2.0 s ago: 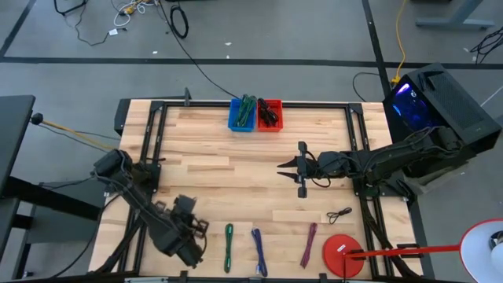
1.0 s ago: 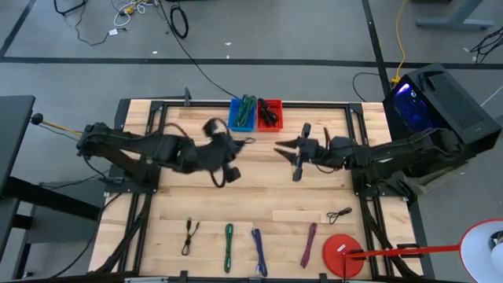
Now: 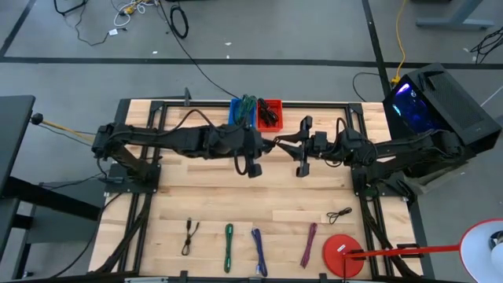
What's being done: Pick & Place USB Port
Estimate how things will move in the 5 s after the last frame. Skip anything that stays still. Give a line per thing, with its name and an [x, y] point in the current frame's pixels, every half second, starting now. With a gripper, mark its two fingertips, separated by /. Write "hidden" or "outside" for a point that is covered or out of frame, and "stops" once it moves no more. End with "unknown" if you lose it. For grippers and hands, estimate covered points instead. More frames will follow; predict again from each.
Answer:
black USB cable: [270, 143] [270, 142] [271, 140] [276, 119] [280, 106] [273, 107] [273, 110] stops
robot's left gripper: [274, 144]/[275, 145] [276, 142]/[276, 144] [275, 140]/[276, 143] [269, 133]/[270, 140] [262, 151]/[264, 158] [261, 159]/[262, 166] [263, 160]/[264, 166] [263, 160]/[264, 166] [263, 160]/[264, 166] [241, 168]/[242, 174] [217, 190]/[221, 195]
robot's right gripper: [277, 144]/[277, 138] [273, 142]/[274, 136] [273, 138]/[273, 138] [278, 119]/[278, 119] [285, 96]/[285, 96] [274, 100]/[274, 100] [276, 105]/[276, 105] [275, 107]/[277, 105] [275, 102]/[278, 99] [259, 131]/[259, 126] [264, 179]/[263, 171]

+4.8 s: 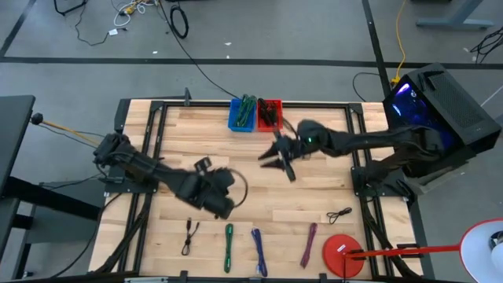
black USB cable: [189, 237] [189, 237] [189, 237] hidden hidden [205, 209] [229, 183] [254, 156] [252, 154] [252, 151] [257, 149]
robot's left gripper: [225, 177]/[228, 183] [196, 211]/[201, 215] [182, 239]/[188, 241] [187, 249]/[191, 250] [189, 248]/[189, 248] [204, 217]/[204, 217] [233, 167]/[233, 167] [251, 158]/[251, 158] [251, 153]/[251, 153] [248, 150]/[248, 150] [254, 151]/[254, 151]
robot's right gripper: [261, 164]/[259, 158] [266, 183]/[265, 175] [266, 178]/[266, 170] [267, 178]/[266, 170] [267, 178]/[266, 170] [267, 176]/[267, 169] [260, 171]/[260, 163] [257, 157]/[257, 149] [256, 158]/[257, 150] [256, 155]/[256, 147] [256, 153]/[256, 146]

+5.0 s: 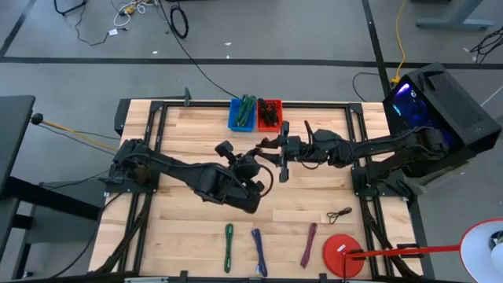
black USB cable: [257, 149] [261, 133] [265, 118] [268, 109] stops
robot's left gripper: [254, 151]/[254, 151] [251, 150]/[253, 152] [237, 157]/[241, 163] [231, 167]/[234, 172] [232, 166]/[236, 171] [232, 166]/[236, 171] [232, 166]/[236, 171] [232, 166]/[236, 172] [232, 171]/[236, 177] [226, 190]/[231, 195] [226, 218]/[231, 223]
robot's right gripper: [256, 153]/[256, 146] [256, 140]/[256, 140] [264, 119]/[264, 119] [272, 102]/[272, 102] [268, 109]/[268, 109] [268, 113]/[269, 113] [268, 112]/[272, 109] [268, 104]/[272, 100] [274, 122]/[276, 117] [276, 177]/[276, 170] [285, 206]/[283, 197]

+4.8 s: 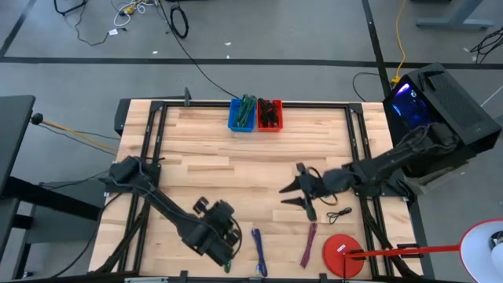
green bundled cable: [229, 248] hidden hidden hidden hidden [236, 187] [243, 135] [244, 117] [244, 108] [242, 103] [237, 102]
robot's left gripper: [226, 210]/[231, 214] [221, 229]/[226, 232] [228, 242]/[233, 246] [228, 241]/[231, 244] [227, 222]/[228, 222] [237, 186]/[237, 187] [242, 138]/[243, 138] [252, 104]/[252, 104] [249, 103]/[250, 104] [243, 102]/[243, 102] [236, 99]/[237, 99]
robot's right gripper: [281, 200]/[279, 191] [294, 214]/[293, 204] [295, 210]/[294, 200] [295, 210]/[294, 200] [295, 210]/[294, 200] [295, 210]/[294, 200] [295, 212]/[294, 201] [295, 211]/[294, 201] [295, 202]/[295, 192] stops

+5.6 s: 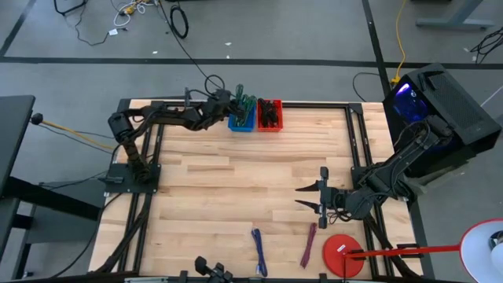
robot's left gripper: [238, 101]/[238, 101] [239, 103]/[239, 104] [240, 106]/[241, 106] [239, 104]/[244, 105] [254, 108]/[258, 111] [273, 172]/[273, 177] [261, 218]/[262, 224] [251, 243]/[253, 248] [261, 275]/[261, 278] [257, 252]/[256, 254] [264, 236]/[261, 243]
robot's right gripper: [295, 200]/[296, 191] [295, 200]/[296, 191] [295, 200]/[296, 191] [295, 200]/[296, 191] [296, 198]/[296, 188] [295, 190]/[297, 181] [295, 192]/[297, 183] [296, 203]/[296, 194] stops

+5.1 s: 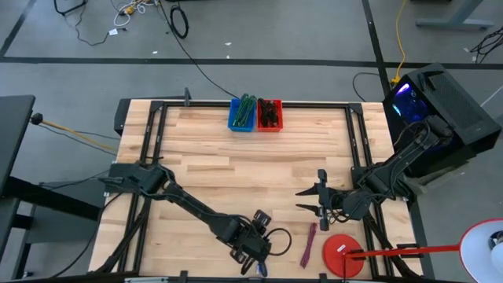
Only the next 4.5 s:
blue bundled cable: [259, 252] [259, 252] [259, 252] [259, 252] [262, 253] [263, 231] [262, 199] [261, 154] [256, 118] [247, 93]
robot's left gripper: [263, 234]/[258, 242] [261, 237]/[253, 242] [262, 241]/[254, 245] [265, 242]/[256, 246] [261, 243]/[259, 244] [260, 240]/[260, 240] [249, 191]/[249, 191] [249, 154]/[249, 154] [244, 121]/[244, 121] [240, 98]/[240, 98]

